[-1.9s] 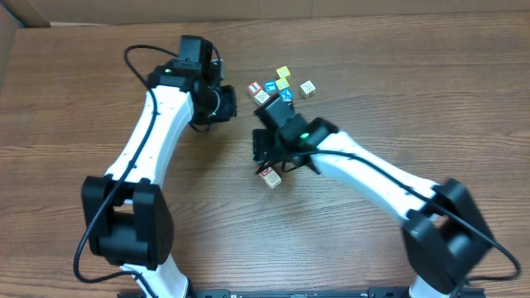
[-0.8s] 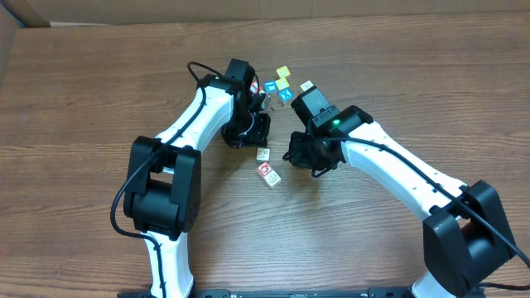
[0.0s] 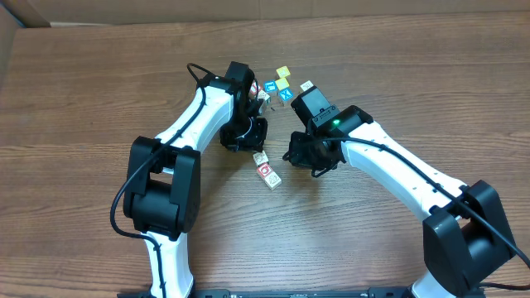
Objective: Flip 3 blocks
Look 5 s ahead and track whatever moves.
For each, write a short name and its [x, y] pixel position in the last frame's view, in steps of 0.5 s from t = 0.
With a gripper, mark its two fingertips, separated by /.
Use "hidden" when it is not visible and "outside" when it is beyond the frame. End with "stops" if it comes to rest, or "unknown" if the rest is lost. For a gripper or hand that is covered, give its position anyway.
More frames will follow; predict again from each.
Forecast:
robot's left gripper: [258, 150]/[258, 150] [255, 142]/[255, 142] [250, 153]/[250, 153] [249, 153]/[249, 153] [229, 160]/[229, 160] [236, 172]/[236, 172] [243, 174]/[243, 174] [246, 173]/[246, 173] [248, 173]/[248, 173] [249, 174]/[249, 174] [244, 164]/[244, 164]
robot's right gripper: [298, 161]/[300, 161] [294, 166]/[294, 166] stops

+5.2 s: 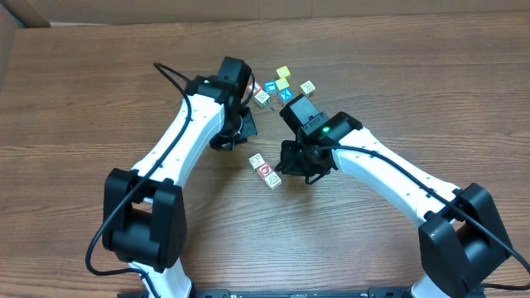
robot's left gripper: [238, 140]/[238, 140] [245, 155]/[245, 155] [249, 159]/[250, 159] [242, 139]/[242, 139] [247, 143]/[247, 143] [252, 149]/[252, 149] [253, 152]/[253, 152] stops
robot's right gripper: [291, 168]/[292, 168] [291, 168]/[292, 168] [291, 168]/[292, 168] [297, 183]/[297, 183] [286, 202]/[286, 202] [285, 197]/[285, 197] [283, 194]/[283, 194] [283, 194]/[283, 194] [283, 191]/[283, 191] stops

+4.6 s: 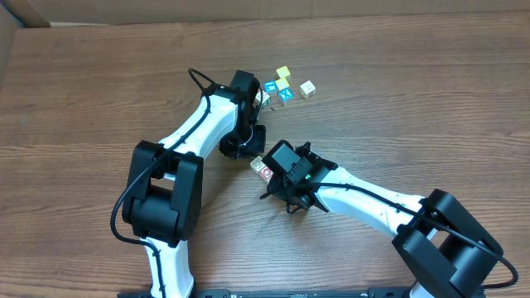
robot's left gripper: [253, 156]/[253, 156] [253, 155]/[253, 155] [254, 153]/[254, 153] [256, 152]/[256, 152] [259, 152]/[259, 152] [258, 152]/[258, 152] [242, 113]/[242, 113] [176, 110]/[178, 109] [157, 121]/[194, 101] stops
robot's right gripper: [283, 189]/[283, 189] [281, 189]/[281, 189] [274, 191]/[274, 192] [268, 192]/[269, 194] [264, 194]/[265, 195] [264, 195]/[264, 195] [291, 163]/[293, 164] [363, 123]/[401, 131] [378, 120]/[419, 130] [378, 120]/[419, 130] [396, 106]/[442, 117]

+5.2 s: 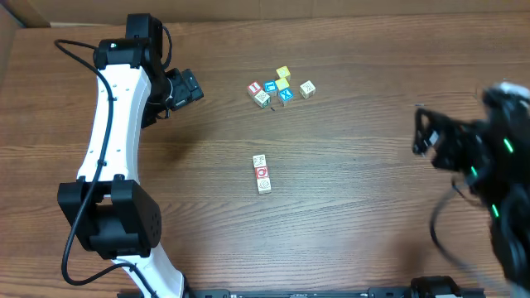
robot's left gripper: [158, 120]/[195, 99] [158, 120]/[195, 99] [158, 120]/[195, 99] [158, 120]/[195, 99] [159, 120]/[195, 99] [159, 120]/[195, 99] [159, 120]/[196, 99] [159, 120]/[196, 99] [156, 117]/[193, 96] [113, 117]/[160, 90] [119, 208]/[167, 188]
robot's right gripper: [418, 113]/[469, 122] [464, 189]/[522, 190] [446, 188]/[499, 185] [445, 174]/[498, 162] [397, 163]/[443, 158] [389, 170]/[436, 163] stops

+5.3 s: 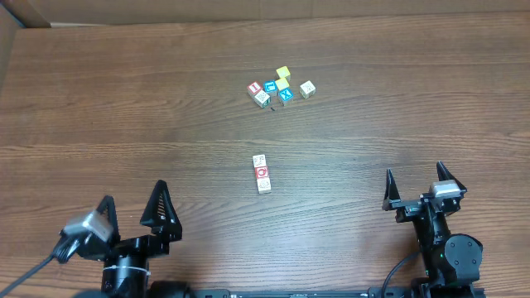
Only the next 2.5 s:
robot's left gripper: [112, 195]/[157, 181] [113, 164]/[157, 165] [148, 171]/[186, 163] [156, 176]/[199, 174] stops

